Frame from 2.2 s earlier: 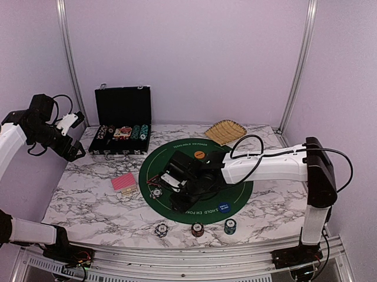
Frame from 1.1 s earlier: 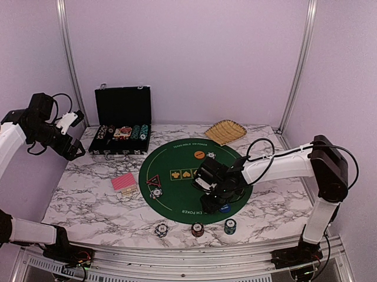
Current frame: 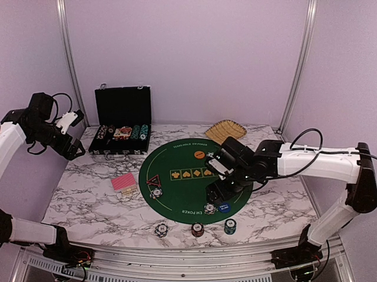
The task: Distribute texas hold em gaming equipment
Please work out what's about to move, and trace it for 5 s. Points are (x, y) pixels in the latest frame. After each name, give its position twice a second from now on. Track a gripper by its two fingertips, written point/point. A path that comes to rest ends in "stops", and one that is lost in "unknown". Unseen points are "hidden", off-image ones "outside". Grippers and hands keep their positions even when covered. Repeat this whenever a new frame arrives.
robot's right gripper: (208, 201)/(227, 189) (218, 223)/(237, 210) (220, 228)/(236, 217) (220, 228)/(233, 218) (223, 227)/(232, 220) (224, 224)/(232, 218) (207, 206)/(215, 200) (171, 204)/(179, 198) (162, 204)/(169, 198) (161, 202)/(170, 196) (161, 202)/(172, 194)

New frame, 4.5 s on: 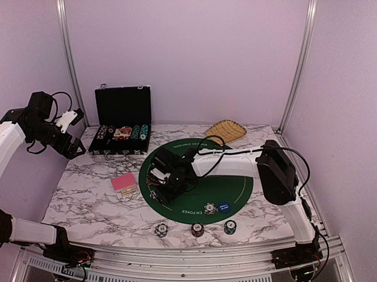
green poker chips: (230, 226) (230, 226) (230, 226) (230, 226) (230, 226) (230, 226) hidden hidden hidden hidden (225, 156)
robot's right gripper: (160, 202)/(170, 196) (161, 202)/(173, 193) (186, 195)/(201, 184) (221, 221)/(238, 208) (221, 226)/(236, 215) (221, 227)/(234, 217) (223, 227)/(234, 219) (225, 227)/(233, 221) (220, 215)/(228, 209) (210, 170)/(219, 167) (220, 155)/(228, 153)

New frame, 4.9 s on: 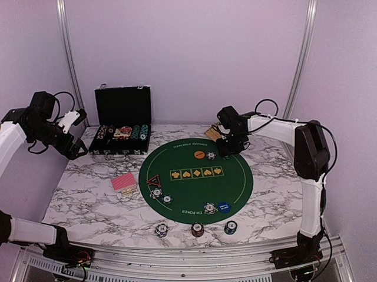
robot's right gripper: (220, 155)/(228, 154) (219, 157)/(226, 156) (220, 155)/(228, 154) (218, 156)/(227, 154) (218, 152)/(229, 150) (213, 194)/(232, 184) (221, 227)/(240, 215) (218, 232)/(237, 221) (220, 232)/(236, 223) (224, 230)/(233, 224) (225, 226)/(233, 221)

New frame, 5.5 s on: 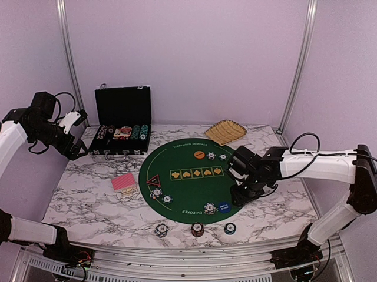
robot's right gripper: (233, 203)/(242, 199) (233, 199)/(241, 196) (228, 201)/(240, 196) (229, 196)/(242, 191) (205, 195)/(224, 184) (187, 226)/(207, 209) (187, 231)/(202, 218) (186, 232)/(200, 220) (190, 234)/(202, 223) stops

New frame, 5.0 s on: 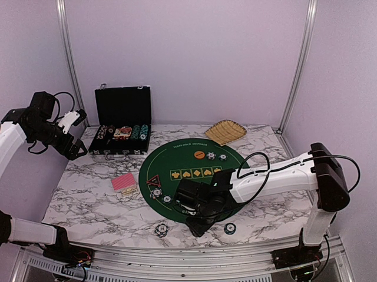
robot's right gripper: (192, 232)/(202, 223) (192, 230)/(202, 222) (193, 230)/(202, 221) (192, 230)/(202, 221) (192, 231)/(202, 222) (194, 230)/(201, 223) (194, 230)/(201, 223) (187, 220)/(195, 213) (175, 196)/(182, 190) (167, 185)/(175, 180) (166, 187)/(174, 183)

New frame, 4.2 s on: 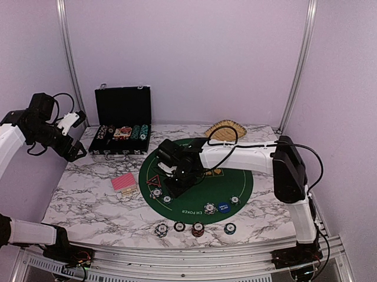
robot's right gripper: (172, 194)/(179, 189) (166, 186)/(173, 182) (165, 186)/(174, 181) (174, 187)/(186, 180) (189, 229)/(205, 214) (188, 230)/(202, 218) (190, 232)/(202, 221) (193, 231)/(200, 224) (190, 223)/(197, 216) (196, 165)/(204, 162) (194, 162)/(201, 159)

